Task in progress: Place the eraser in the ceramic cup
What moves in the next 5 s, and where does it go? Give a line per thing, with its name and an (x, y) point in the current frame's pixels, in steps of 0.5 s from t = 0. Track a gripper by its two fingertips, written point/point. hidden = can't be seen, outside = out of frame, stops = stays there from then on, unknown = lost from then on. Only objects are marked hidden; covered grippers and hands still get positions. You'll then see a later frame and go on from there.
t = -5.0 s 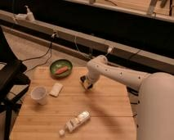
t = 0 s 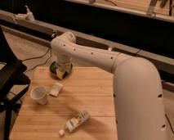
black eraser: (60, 74) (57, 75) (54, 76) (51, 77) (48, 78) (45, 79) (42, 81) (39, 82) (36, 83) (33, 84) (30, 85)
robot's right gripper: (63, 77)/(67, 73) (61, 76)/(65, 72) (58, 78)/(62, 73) (60, 76)/(61, 75) (56, 80)/(57, 79) (47, 88)/(50, 84) (47, 88)/(50, 83) (44, 90)/(47, 84) (44, 90)/(46, 85) (40, 90)/(43, 85) (38, 90)/(41, 85)

